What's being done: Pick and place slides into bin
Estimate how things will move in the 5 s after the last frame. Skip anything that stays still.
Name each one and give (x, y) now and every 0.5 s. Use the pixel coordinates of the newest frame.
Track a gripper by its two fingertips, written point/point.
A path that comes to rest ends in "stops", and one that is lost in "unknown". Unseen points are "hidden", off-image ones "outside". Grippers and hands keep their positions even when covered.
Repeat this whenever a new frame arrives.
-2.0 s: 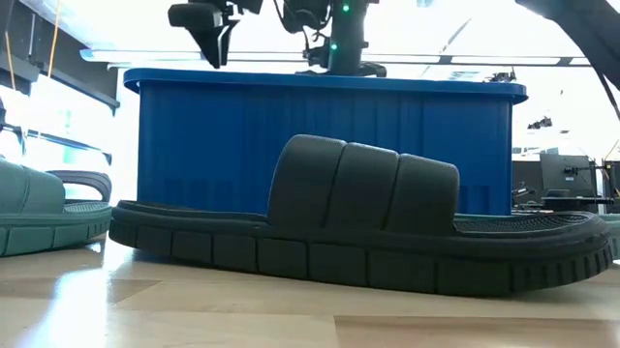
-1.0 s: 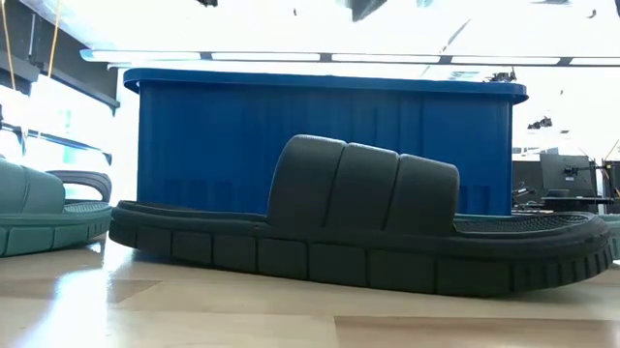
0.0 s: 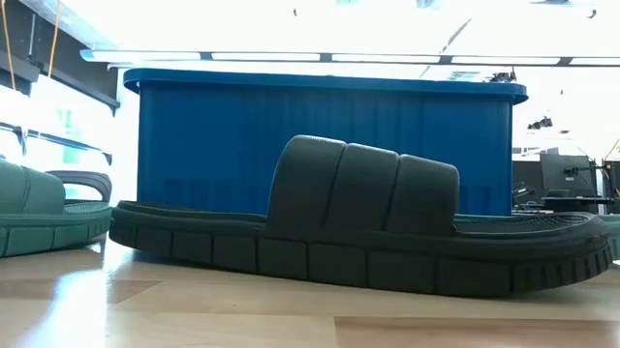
robot's left gripper: outside outside outside outside outside outside outside outside (0, 81)/outside outside outside
robot's right gripper: outside outside outside outside outside/(525, 4) outside/(513, 16) (521, 22)/(501, 41) (517, 29)/(498, 47) (513, 31)/(496, 48) (510, 35)/(494, 49) (510, 35)/(494, 49)

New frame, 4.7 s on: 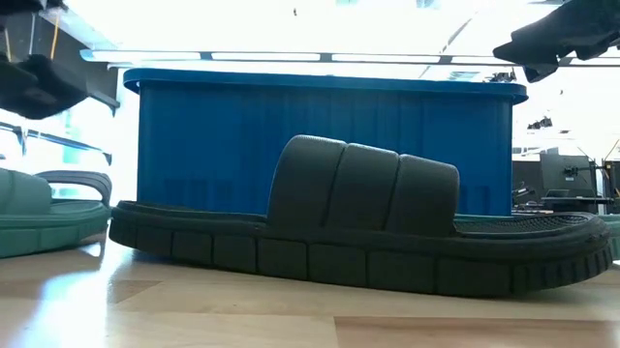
black slide sandal: (360, 227) (360, 227) (360, 227) (360, 227) (360, 227) (360, 227) (360, 227) (374, 209) (416, 160) (373, 249) (373, 249)
green slide sandal: (25, 215) (22, 217) (19, 218) (11, 218) (11, 218) (27, 216) (46, 210) (60, 191) (102, 97) (213, 3) (252, 2)
robot's left gripper: outside outside outside outside outside outside (64, 159)/(29, 161) (84, 158)/(82, 159) outside outside outside
robot's right gripper: (510, 35)/(494, 49) (510, 35)/(494, 49) (487, 51)/(481, 60) stops

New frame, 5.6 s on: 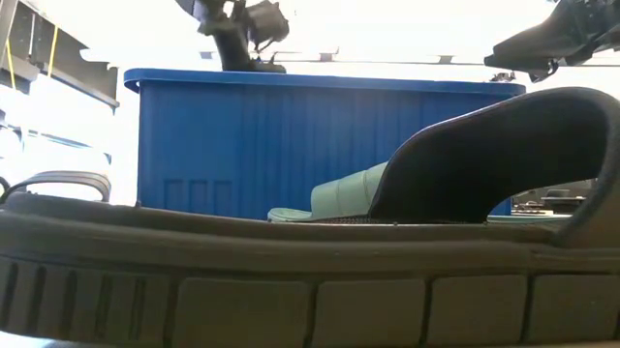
green slide sandal: (436, 215) (436, 215) (436, 215) (436, 215) (436, 215) (436, 215) (436, 215) (437, 212) (403, 111) (368, 15) hidden
robot's left gripper: (256, 118)/(256, 119) (230, 153)/(231, 155) (239, 154)/(240, 158) (272, 96)/(273, 99) (301, 45)/(301, 47) (299, 44)/(297, 45) (291, 42)/(288, 42) (236, 7)/(220, 1) outside outside outside
robot's right gripper: (492, 48)/(483, 58) (501, 44)/(489, 56) (501, 45)/(488, 55) (508, 103)/(491, 104) (472, 129)/(454, 120) (408, 147)/(390, 129) (393, 186)/(376, 169) (384, 192)/(382, 191) (367, 138)/(367, 138) outside (322, 26)/(322, 26)

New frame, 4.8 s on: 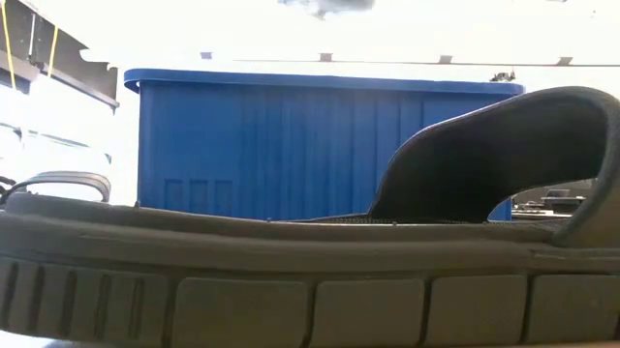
black slide sandal: (56, 205) (56, 205) (56, 205) (56, 205) (56, 205) (56, 205) (56, 205) (56, 205) (54, 204) (52, 203) (36, 181)
robot's left gripper: outside outside outside outside outside outside outside (40, 98)/(8, 103) (58, 183)/(36, 196) (61, 212)/(50, 220) outside
robot's right gripper: outside (321, 105)/(321, 105) (318, 150)/(319, 149) (291, 149)/(300, 144) (281, 149)/(290, 147) (275, 129)/(284, 126) (287, 38)/(292, 42) (306, 36)/(309, 43) (305, 33)/(308, 41) (306, 33)/(308, 41) (309, 37)/(311, 44)

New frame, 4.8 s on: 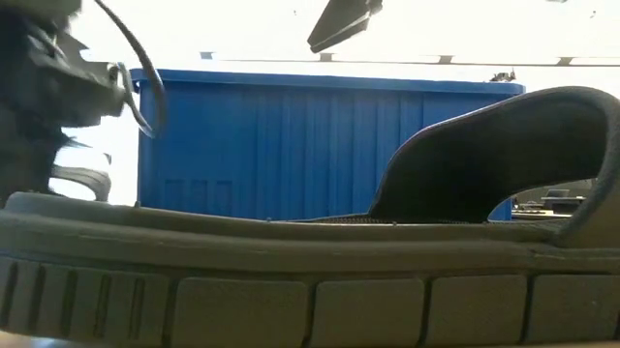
black slide sandal: (50, 202) (15, 150) (92, 43) (252, 3) (258, 5) (278, 2) (291, 1) (303, 1) (314, 6) (344, 59) hidden
robot's left gripper: (37, 202)/(33, 203) outside outside outside outside outside outside outside outside outside outside
robot's right gripper: (309, 37)/(311, 44) (309, 37)/(311, 44) (315, 39)/(315, 48) (326, 4)/(318, 10) outside outside outside outside outside (370, 63)/(371, 60) (408, 145)/(407, 143)

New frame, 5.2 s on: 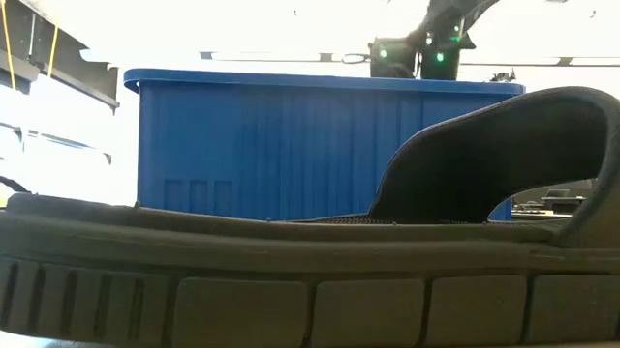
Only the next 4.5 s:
black slide sandal: (373, 249) (373, 249) (373, 249) (373, 249) (373, 249) (373, 249) (375, 240) (381, 201) (371, 200) (360, 198)
robot's left gripper: outside outside outside outside outside outside (152, 46)/(79, 7) (153, 47)/(81, 9) (153, 47)/(81, 10) (153, 35)/outside
robot's right gripper: (422, 168)/(420, 165) (428, 177)/(420, 166) (399, 101)/(395, 90) outside/(371, 4) (544, 76)/(494, 92) outside/(584, 137) (593, 177)/(570, 197) (615, 242)/(590, 253) (600, 235)/(598, 236) (556, 165)/(556, 165)

